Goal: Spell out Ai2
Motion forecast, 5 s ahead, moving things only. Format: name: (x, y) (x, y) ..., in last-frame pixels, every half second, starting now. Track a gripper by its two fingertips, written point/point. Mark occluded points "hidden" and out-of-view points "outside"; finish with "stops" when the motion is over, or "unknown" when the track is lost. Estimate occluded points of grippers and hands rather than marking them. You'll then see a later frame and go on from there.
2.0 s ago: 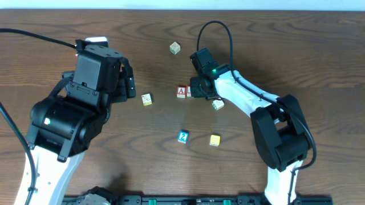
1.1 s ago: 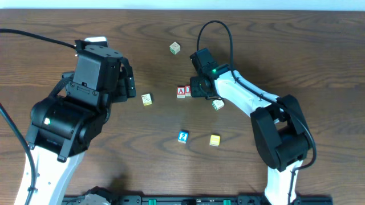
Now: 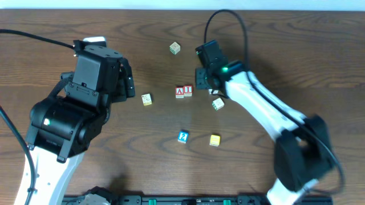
robot's left gripper: (84, 76)/(122, 72) (113, 81)/(147, 81) (151, 101)/(171, 101) (162, 104)/(185, 106) (161, 100)/(178, 101) (161, 99)/(178, 100) (160, 100)/(180, 101) (159, 99)/(179, 100) (159, 96)/(179, 98) (159, 97)/(179, 98) (148, 89)/(175, 91)
robot's right gripper: (201, 78)/(214, 78) (258, 76)/(269, 78) (268, 93)/(304, 102) (268, 94)/(304, 103) (268, 94)/(304, 103) (268, 94)/(304, 103) (268, 94)/(304, 103) (268, 94)/(304, 103) (268, 94)/(304, 103) (268, 94)/(304, 103) (267, 96)/(303, 107)

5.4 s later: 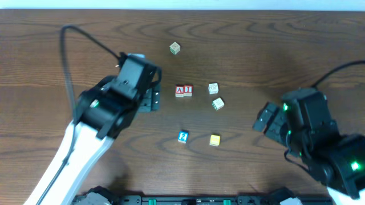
robot's left gripper: (117, 89)/(150, 91) (85, 107)/(124, 107) (80, 112)/(119, 112) (80, 112)/(119, 112) (79, 112)/(118, 112) (77, 112)/(116, 112) (76, 112)/(116, 112) (76, 112)/(116, 112) (76, 112)/(116, 112) (77, 112)/(116, 112) (82, 107)/(121, 108)
robot's right gripper: (262, 113)/(294, 130) (221, 120)/(252, 135) (173, 131)/(203, 140) (166, 135)/(196, 143) (164, 138)/(192, 142) (171, 137)/(195, 142) (175, 136)/(194, 141) (179, 135)/(188, 137) (181, 133)/(187, 135) (204, 109)/(210, 110) (213, 96)/(220, 97)

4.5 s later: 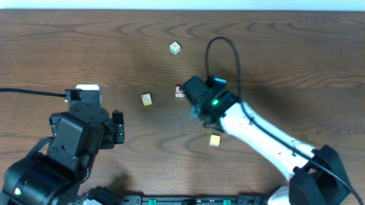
robot's left gripper: (77, 112)/(116, 112) (82, 107)/(121, 108) (86, 104)/(124, 104) (87, 102)/(125, 101) (88, 100)/(126, 99) (89, 98)/(126, 96) (89, 97)/(127, 96) stops
robot's right gripper: (204, 109)/(210, 110) (213, 96)/(220, 97) (205, 89)/(212, 89) (203, 88)/(209, 89) (200, 86)/(206, 87) (198, 88)/(205, 89) (198, 88)/(205, 89) (199, 88)/(206, 88) (200, 90)/(206, 90) (197, 90)/(206, 90) (196, 88)/(205, 88)

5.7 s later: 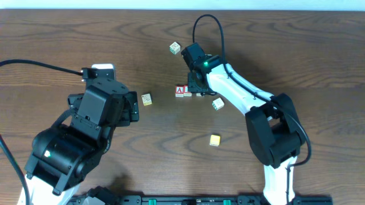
robot's right gripper: (198, 86)/(208, 86) (207, 83)/(214, 83) (213, 86)/(213, 86) (210, 89)/(210, 89) (209, 90)/(210, 90) (208, 90)/(209, 90) (208, 86)/(209, 86) (206, 85)/(209, 85) stops

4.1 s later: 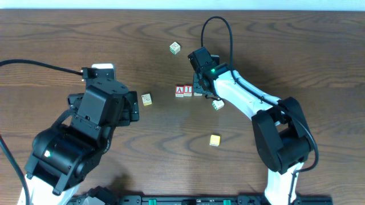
robot's left gripper: (91, 95)/(129, 93) (91, 95)/(129, 93) (91, 95)/(129, 93) (91, 95)/(129, 93) (91, 95)/(128, 93) (90, 92)/(128, 90) (92, 77)/(135, 86) (60, 110)/(108, 126) (27, 165)/(73, 180) (72, 120)/(110, 121) (94, 109)/(128, 110)
robot's right gripper: (205, 85)/(210, 86) (204, 86)/(209, 86) (204, 86)/(209, 87) (203, 86)/(210, 87) (204, 86)/(210, 86) (215, 66)/(223, 67) (241, 61)/(280, 61) (282, 103)/(327, 102) (301, 142)/(342, 143) (254, 112)/(288, 111) (236, 115)/(267, 107)

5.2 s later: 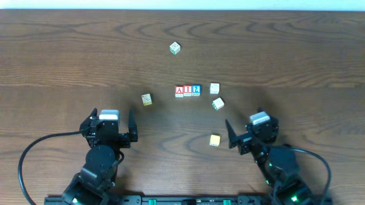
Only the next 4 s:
robot's left gripper: (98, 110)/(130, 110) (99, 120)/(129, 119) (99, 131)/(126, 128) (98, 131)/(126, 129) (77, 128)/(106, 119) (68, 131)/(96, 118) (64, 133)/(91, 119) stops
robot's right gripper: (227, 121)/(256, 110) (230, 124)/(257, 118) (232, 130)/(258, 128) (232, 130)/(258, 128) (254, 116)/(281, 119) (271, 112)/(298, 119) stops

